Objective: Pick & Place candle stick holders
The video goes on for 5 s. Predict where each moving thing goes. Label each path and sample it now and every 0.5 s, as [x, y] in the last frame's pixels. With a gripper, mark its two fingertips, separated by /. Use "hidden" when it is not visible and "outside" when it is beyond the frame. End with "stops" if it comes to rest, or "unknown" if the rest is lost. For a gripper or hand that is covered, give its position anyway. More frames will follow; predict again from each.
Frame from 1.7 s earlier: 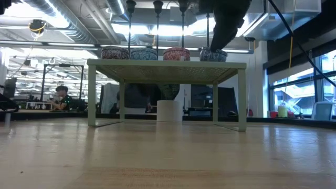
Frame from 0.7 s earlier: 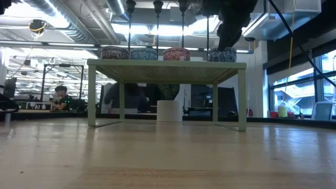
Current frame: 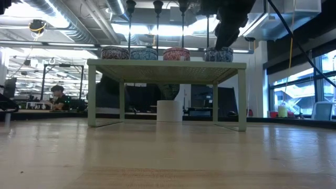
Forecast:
robot's right gripper: [217, 50]/[215, 57] [216, 49]/[214, 57] [216, 49]/[214, 56] [215, 49]/[213, 56] [214, 49]/[213, 57] [218, 42]/[216, 52] [221, 9]/[220, 26] outside/[242, 1] outside/[238, 1] [242, 8]/[241, 9] [265, 14]/[265, 15]

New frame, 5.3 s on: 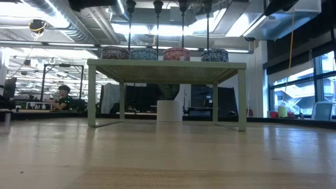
robot's left gripper: [116, 1]/outside outside [172, 3]/[172, 3] [185, 29]/[185, 29] [177, 40]/[177, 40] [173, 47]/[173, 47] [175, 50]/[175, 50] [180, 46]/[180, 46] [177, 23]/[177, 23] [143, 38]/[143, 38] [145, 49]/[145, 49]
robot's right gripper: [267, 14]/[266, 16] [260, 14]/[259, 15] [259, 15]/[258, 16] stops

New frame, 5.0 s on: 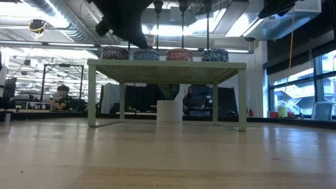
robot's left gripper: [145, 49]/[145, 49] [148, 49]/[148, 49] [152, 44]/[152, 44] [132, 31]/[132, 31] [120, 42]/[120, 42] [119, 48]/[119, 48] [121, 49]/[121, 49] [125, 50]/[125, 50] [127, 47]/[127, 47] outside outside
robot's right gripper: [261, 16]/[260, 17] [261, 16]/[260, 17] [261, 16]/[260, 17] [261, 16]/[260, 17] [261, 16]/[260, 17] [261, 16]/[260, 17] [261, 16]/[260, 17] [261, 16]/[260, 17] [261, 16]/[260, 17] [253, 0]/[252, 2] outside

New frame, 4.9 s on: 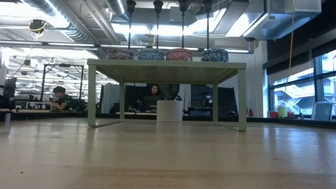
robot's left gripper: outside [85, 4]/[85, 3] outside outside [76, 1]/[75, 1] [83, 13]/[82, 13] [87, 26]/[87, 26] [85, 52]/[85, 52] stops
robot's right gripper: outside outside [276, 5]/[274, 7] [279, 17]/[277, 19] [273, 29]/[272, 30] [269, 43]/[267, 44] stops

